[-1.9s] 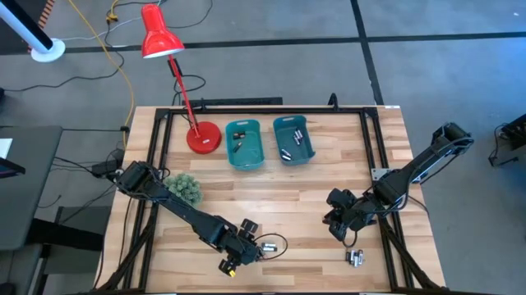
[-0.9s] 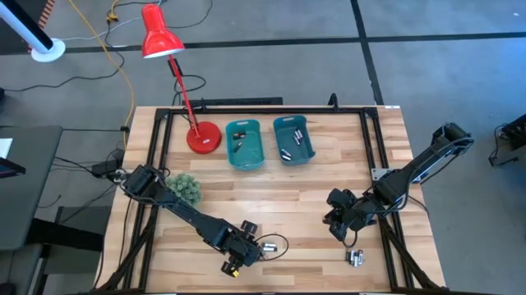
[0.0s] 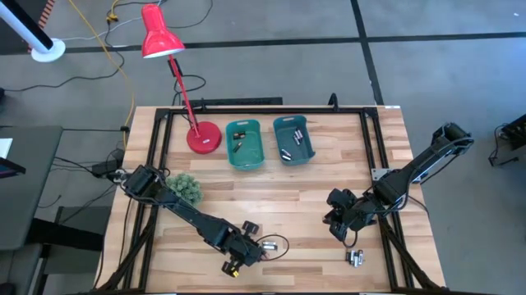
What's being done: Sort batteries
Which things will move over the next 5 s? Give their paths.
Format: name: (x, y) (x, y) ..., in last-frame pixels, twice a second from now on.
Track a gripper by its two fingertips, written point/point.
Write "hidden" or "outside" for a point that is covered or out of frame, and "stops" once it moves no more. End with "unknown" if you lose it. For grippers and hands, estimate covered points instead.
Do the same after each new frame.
silver battery: (269, 243) (269, 237) (269, 230) (270, 223) (270, 216) (270, 209) (270, 202) (270, 196) hidden hidden hidden
silver battery: (270, 247) (271, 241) (271, 234) (272, 227) (272, 220) (272, 213) (273, 207) (272, 205) (269, 220) (266, 235) (261, 257)
black and copper battery: (265, 254) (267, 250) (270, 245) (273, 242) (277, 238) (281, 234) (286, 229) (290, 225) (294, 221) (298, 217) (302, 212)
black and copper battery: hidden hidden (267, 246) (269, 244) (273, 240) (277, 236) (282, 231) (286, 227) (290, 224) (293, 220) (295, 218)
robot's left gripper: (252, 251)/(251, 254) (246, 248)/(244, 251) (241, 222)/(239, 225) (244, 160)/(244, 163) (245, 144)/(246, 147) (246, 143)/(247, 148) (245, 133)/(246, 141) (228, 122)/(232, 130) (213, 131)/(218, 138) (214, 136)/(219, 144) (214, 136)/(219, 143)
robot's right gripper: (324, 223)/(325, 218) (324, 223)/(325, 218) (321, 221)/(323, 216) (315, 212)/(318, 208) (308, 194)/(312, 191) (303, 182)/(306, 181) (279, 182)/(281, 178) (270, 192)/(271, 187) (275, 190)/(276, 185) (271, 187)/(272, 182) (281, 194)/(280, 188)

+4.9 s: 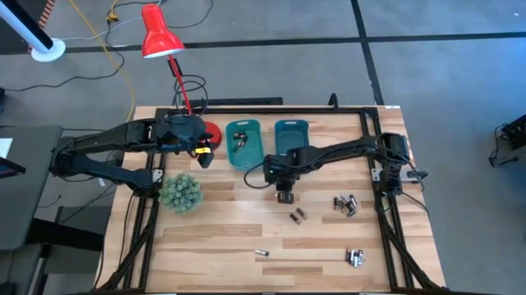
silver battery: (261, 252) (257, 275) (254, 290) stops
black and copper battery: (302, 213) (305, 209) hidden hidden (319, 193) (322, 191) (326, 186) (331, 181) (335, 176) (344, 170) (347, 167)
black and copper battery: (295, 218) hidden hidden hidden hidden hidden hidden hidden hidden (313, 194) (316, 190)
robot's left gripper: (214, 136)/(219, 143) (225, 166)/(228, 174) (235, 251)/(238, 260) (237, 260)/(240, 269) (232, 267)/(233, 278) (227, 253)/(229, 263) (230, 250)/(233, 260) (230, 250)/(234, 259) (236, 237)/(240, 245) (232, 222)/(238, 229) (243, 195)/(247, 202)
robot's right gripper: (277, 190)/(277, 185) (285, 206)/(284, 201) (303, 224)/(302, 218) (301, 236)/(301, 230) (297, 237)/(296, 231) (296, 234)/(293, 224) (293, 232)/(289, 220) (293, 227)/(291, 221) (288, 219)/(288, 217) (278, 199)/(277, 197) (284, 140)/(285, 139)

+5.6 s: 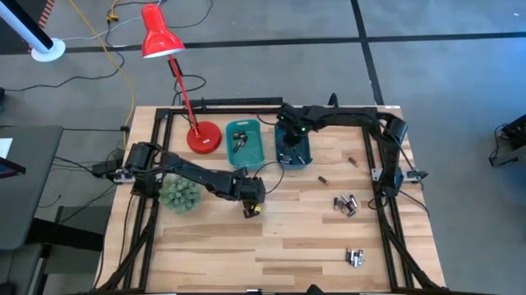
black and copper battery: (353, 161) (358, 157) (362, 153) hidden (362, 153) stops
black and copper battery: (323, 180) (329, 173) (334, 166) (339, 159) (343, 152) (347, 146) (351, 141) (354, 136) (356, 133) stops
robot's left gripper: (254, 187)/(257, 195) (255, 187)/(256, 195) (255, 187)/(257, 196) (253, 189)/(255, 197) (243, 208)/(246, 218) (232, 249)/(233, 259) (226, 261)/(226, 271) (233, 275)/(232, 285) (244, 284)/outside (248, 282)/(247, 293) (252, 281)/(251, 292)
robot's right gripper: (285, 145)/(286, 144) (286, 145)/(290, 141) (295, 138)/(300, 134) (316, 166)/(319, 162) (327, 201)/(329, 197) (317, 213)/(320, 208) (304, 222)/(307, 218) (305, 231)/(308, 227) stops

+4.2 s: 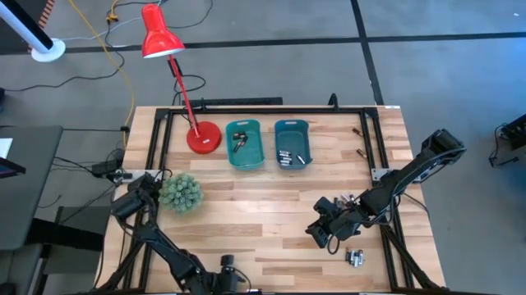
silver battery: (254, 290) (255, 287) (255, 284) (257, 277) (260, 269) (264, 261) (272, 220) (281, 169) (287, 137) hidden hidden
robot's left gripper: (246, 282)/(245, 293) (249, 284)/(247, 293) (254, 278)/(253, 289) (259, 270)/(258, 281) (260, 264)/(260, 270) (263, 258)/(263, 261) (281, 215)/(281, 217) (287, 164)/(288, 166) (287, 136)/(288, 138) (288, 144)/(288, 146) (287, 143)/(288, 149)
robot's right gripper: (306, 233)/(308, 229) (306, 233)/(308, 229) (306, 233)/(308, 229) (306, 233)/(308, 229) (306, 233)/(308, 229) (306, 232)/(309, 228) (307, 218)/(310, 213) (309, 202)/(311, 197) (304, 183)/(308, 180) (300, 177)/(305, 175) (301, 180)/(306, 178)

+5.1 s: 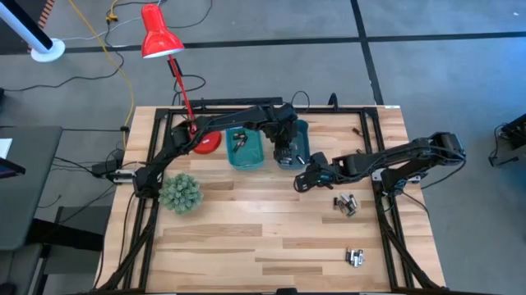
robot's left gripper: (287, 142)/(288, 149) (293, 126)/(295, 132) (294, 133)/(296, 139) (262, 140)/(264, 147) (249, 154)/(251, 161) (248, 154)/(250, 161) (247, 151)/(250, 158) stops
robot's right gripper: (302, 180)/(306, 178) (323, 170)/(328, 168) (327, 142)/(332, 140) (328, 128)/(332, 125) (338, 130)/(343, 128) (342, 128)/(350, 124) (341, 122)/(349, 119) (347, 130)/(354, 126) (353, 133)/(358, 127) (354, 130)/(360, 124) (357, 134)/(363, 128)

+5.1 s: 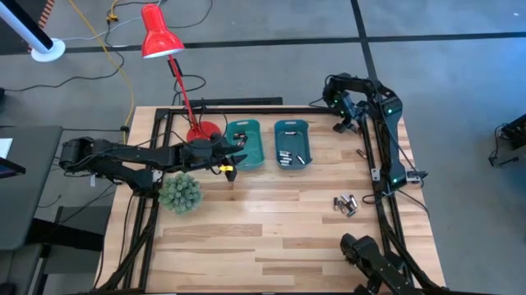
black and copper battery: hidden hidden hidden (337, 252) (334, 252) (329, 251) stops
robot's right gripper: (357, 134)/(363, 128) (357, 138)/(361, 133) (357, 135)/(357, 134) (356, 128)/(356, 128) (355, 126)/(355, 126) (349, 125)/(351, 122) (347, 122)/(353, 116) (355, 131)/(359, 124) (357, 136)/(358, 135) (356, 127)/(356, 127) (339, 117)/(340, 116)

